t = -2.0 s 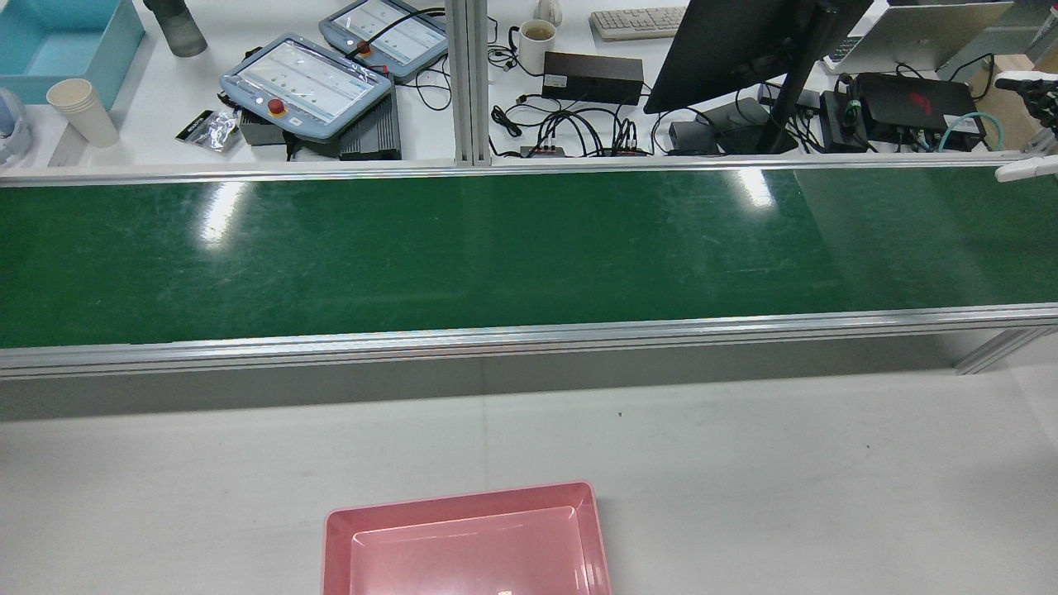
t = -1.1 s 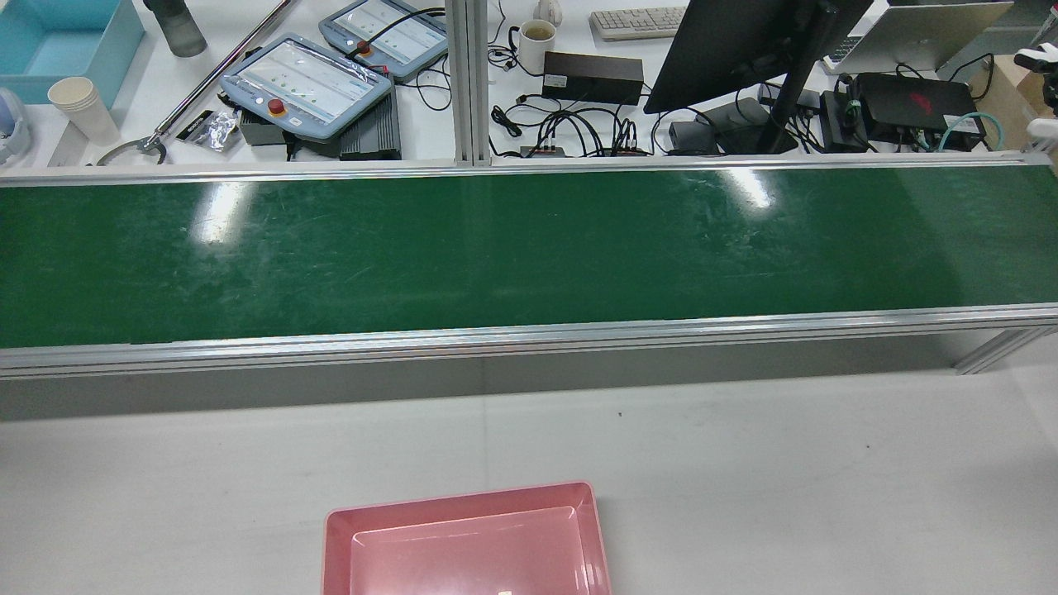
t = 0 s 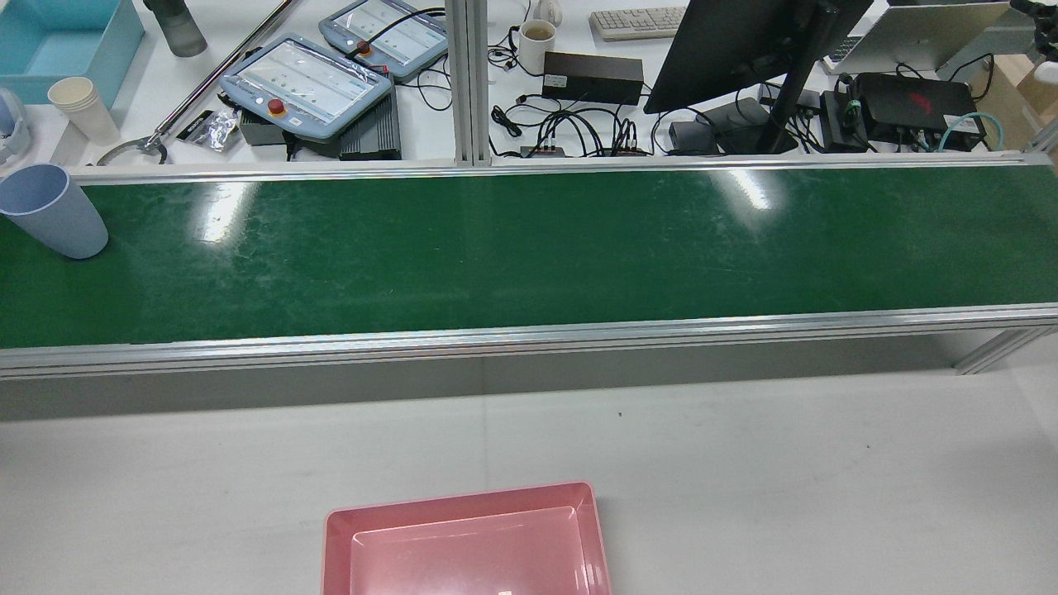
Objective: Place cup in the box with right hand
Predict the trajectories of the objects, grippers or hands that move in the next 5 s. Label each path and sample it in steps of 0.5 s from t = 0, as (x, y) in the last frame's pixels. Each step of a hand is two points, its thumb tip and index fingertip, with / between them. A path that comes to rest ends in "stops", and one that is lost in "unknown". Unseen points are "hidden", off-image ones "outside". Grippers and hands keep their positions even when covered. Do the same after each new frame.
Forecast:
blue plastic cup: (51, 210) (127, 207) (199, 205) (274, 203) (346, 200) (418, 198) (487, 196) (556, 194) (622, 193) (683, 191) (745, 190)
right robot hand: (1038, 73)/(1013, 3) (947, 122)/(934, 55) (927, 145)/(897, 79) (906, 171)/(876, 95) (898, 165)/(871, 92) (899, 166)/(873, 90) (895, 178)/(871, 102) (891, 191)/(869, 113) (885, 199)/(863, 122) (876, 203)/(854, 128) (867, 208)/(846, 133)

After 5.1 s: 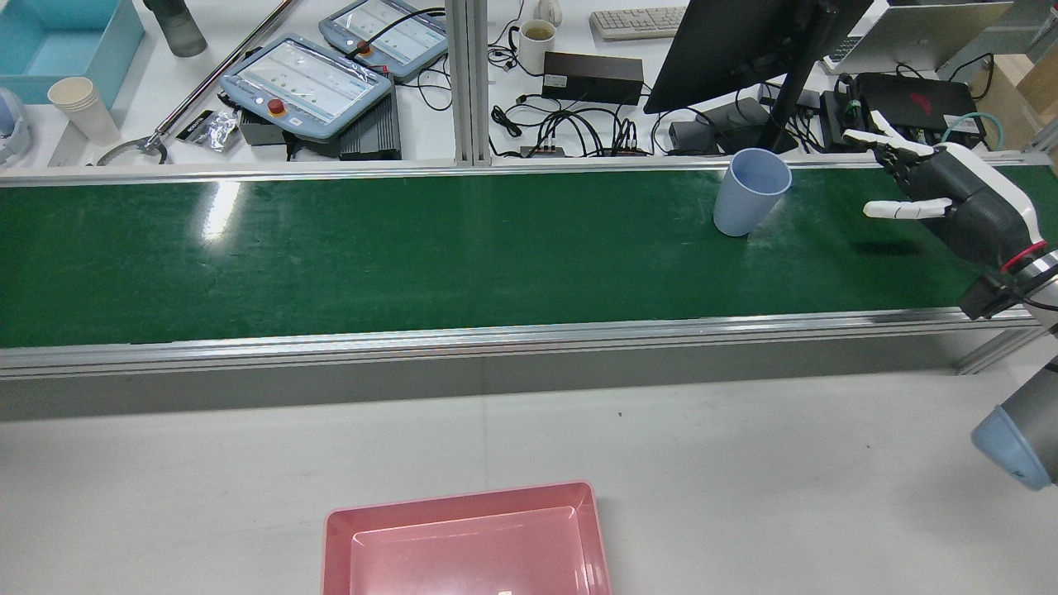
blue plastic cup: (752, 190) (813, 189) (869, 188) (890, 183) (903, 150) (859, 139) (717, 215) (628, 332) (539, 449) (518, 477) (513, 523)
right robot hand: (866, 208)/(845, 134) (861, 214)/(841, 138) (855, 214)/(840, 146) (865, 199)/(846, 155) (874, 174)/(851, 132) (827, 176)/(800, 126) (690, 266)/(653, 202) (603, 383)/(563, 295) (517, 501)/(473, 388) (497, 528)/(451, 413) (508, 574)/(448, 415)

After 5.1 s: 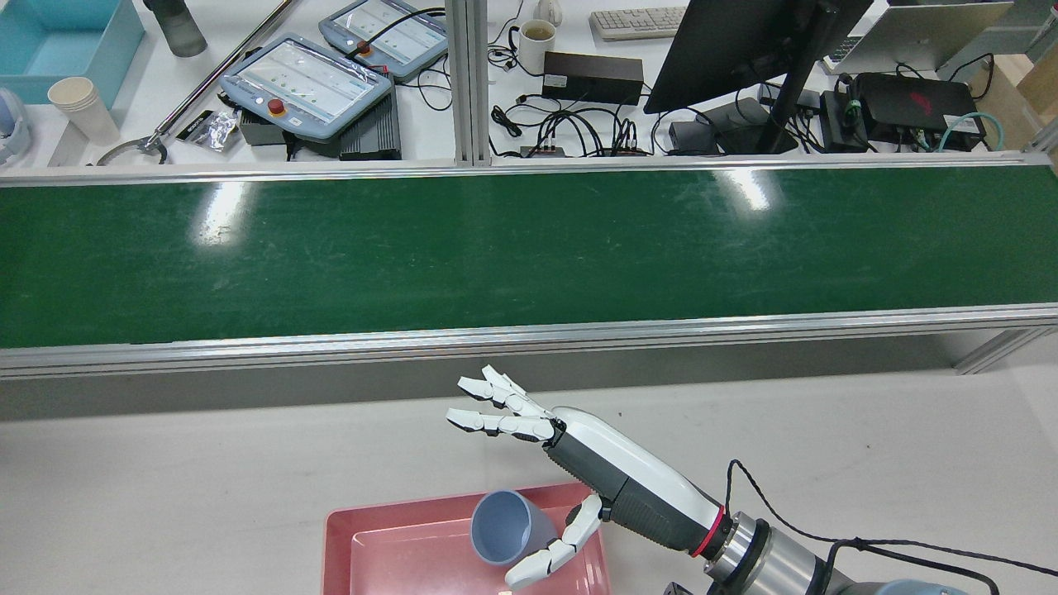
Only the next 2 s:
blue plastic cup: (512, 529) (466, 555) (464, 551) (462, 547) (460, 544)
right robot hand: (509, 580)/(448, 415) (514, 577)/(453, 413) (639, 454)/(590, 319) (764, 330)/(727, 224) (871, 225)/(843, 144)

